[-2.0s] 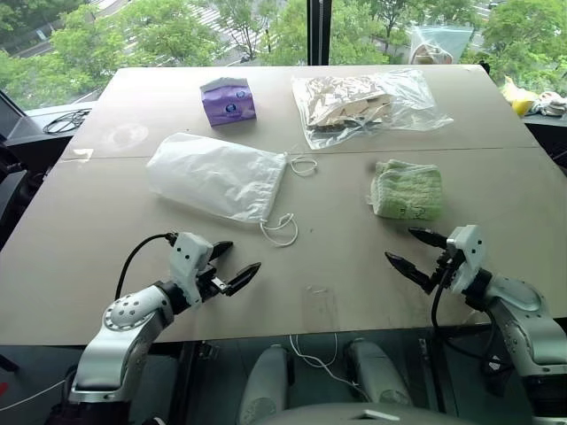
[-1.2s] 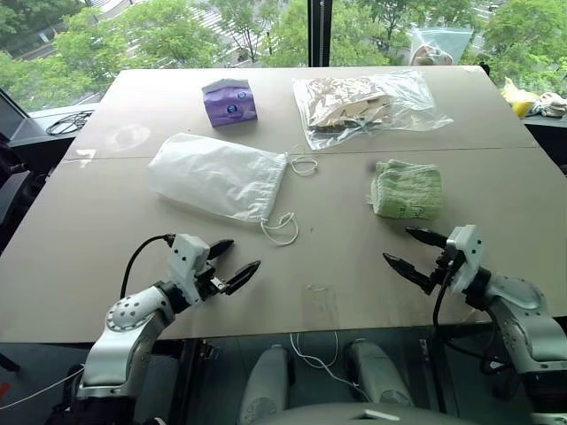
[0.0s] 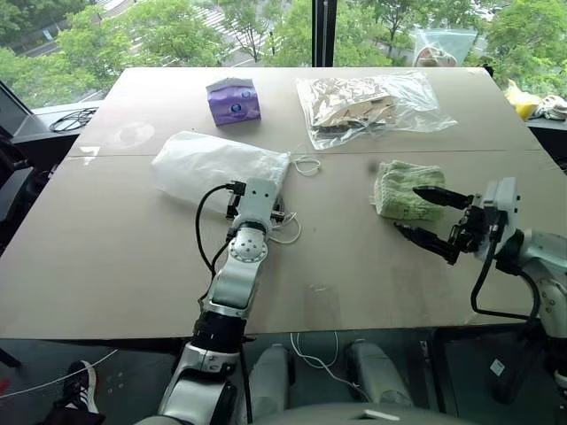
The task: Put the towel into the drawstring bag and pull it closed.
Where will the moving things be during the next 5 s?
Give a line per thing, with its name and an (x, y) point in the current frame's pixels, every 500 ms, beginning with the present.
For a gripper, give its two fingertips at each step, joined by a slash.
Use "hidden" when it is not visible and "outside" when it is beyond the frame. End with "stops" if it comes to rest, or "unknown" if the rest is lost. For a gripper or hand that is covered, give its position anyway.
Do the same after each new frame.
white drawstring bag: (221, 175) (211, 171) (189, 167) (190, 166) (196, 163) (202, 161) (203, 161) (204, 162) (203, 163) (257, 157) (264, 156)
green towel: (407, 189) (407, 189) (407, 189) (407, 189) (407, 189) (407, 189) (401, 191) (396, 193) (387, 195) (322, 189) (315, 182)
left gripper: (245, 189)/(280, 194) (233, 186)/(264, 190) (231, 189)/(238, 191) (228, 183)/(232, 184) (226, 176)/(230, 177) (224, 170)/(228, 171) (225, 170)/(229, 171) (226, 171)/(229, 172) (225, 170)/(229, 171) (255, 159)/(259, 161) (270, 167)/(274, 169)
right gripper: (412, 189)/(393, 223) (413, 194)/(393, 227) (414, 194)/(393, 227) (414, 189)/(395, 218) (414, 182)/(395, 206) (414, 175)/(396, 195) (405, 181)/(393, 195) (397, 186)/(389, 197) (385, 192)/(382, 200) (330, 186)/(326, 189) (322, 179)/(318, 183)

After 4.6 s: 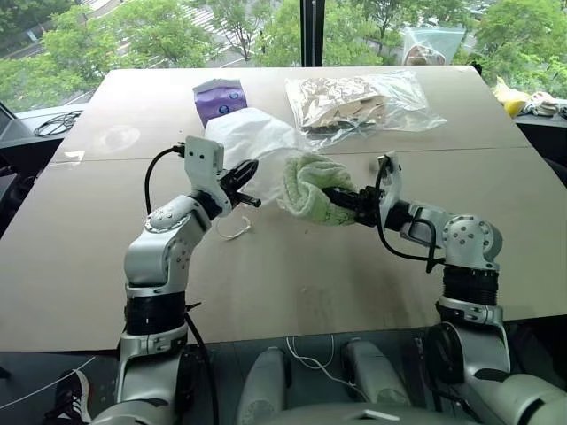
white drawstring bag: (258, 158) (266, 156) (273, 154) (266, 173) (263, 179) (263, 175) (257, 172) (250, 167) (249, 168) (254, 167) (264, 166)
green towel: (319, 189) (314, 180) (309, 171) (300, 180) (293, 183) (295, 181) (286, 178) (279, 173) (277, 172) (281, 172) (290, 173)
left gripper: (255, 159)/(259, 161) (274, 169)/(277, 171) (293, 178)/(296, 180) (306, 183)/(310, 186) (313, 183)/(315, 185) (307, 175)/(311, 177) (285, 149)/(288, 152) (277, 141)/(280, 143) (273, 141)/(276, 143) (275, 138)/(280, 142) (277, 142)/(287, 151)
right gripper: (326, 187)/(322, 190) (321, 177)/(317, 181) (316, 168)/(312, 172) (304, 175)/(301, 179) (300, 175)/(296, 181) (311, 160)/(302, 171) (349, 170)/(327, 185) (328, 173)/(311, 189) (324, 153)/(318, 161) (338, 142)/(334, 145) (356, 138)/(352, 141)

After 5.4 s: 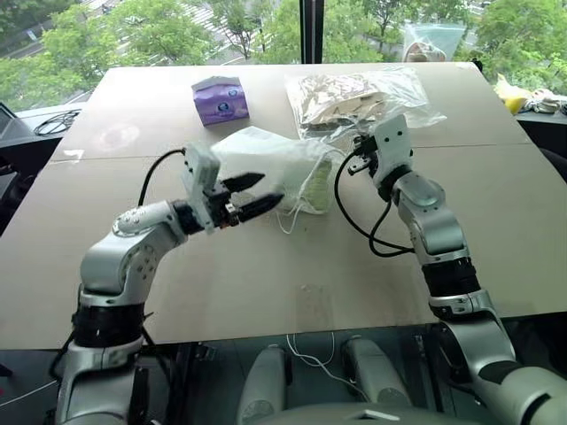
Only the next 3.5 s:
white drawstring bag: (272, 169) (272, 169) (271, 163) (289, 106) (286, 121) (283, 139) (279, 159) (278, 167)
green towel: (303, 180) (303, 180) (290, 174) hidden hidden hidden hidden hidden
left gripper: (265, 174)/(284, 195) (285, 205)/(305, 228) (245, 183)/(252, 189) (132, 78)/(137, 81) (91, 118)/(96, 119) (115, 148)/(127, 152) (176, 177)/(199, 188) (190, 192)/(215, 208)
right gripper: (359, 135)/(354, 139) (353, 133)/(349, 136) (359, 130)/(355, 133) (417, 73)/(413, 75) (427, 90)/(422, 92) (424, 123)/(414, 130) (400, 167)/(382, 181) (393, 195)/(372, 214)

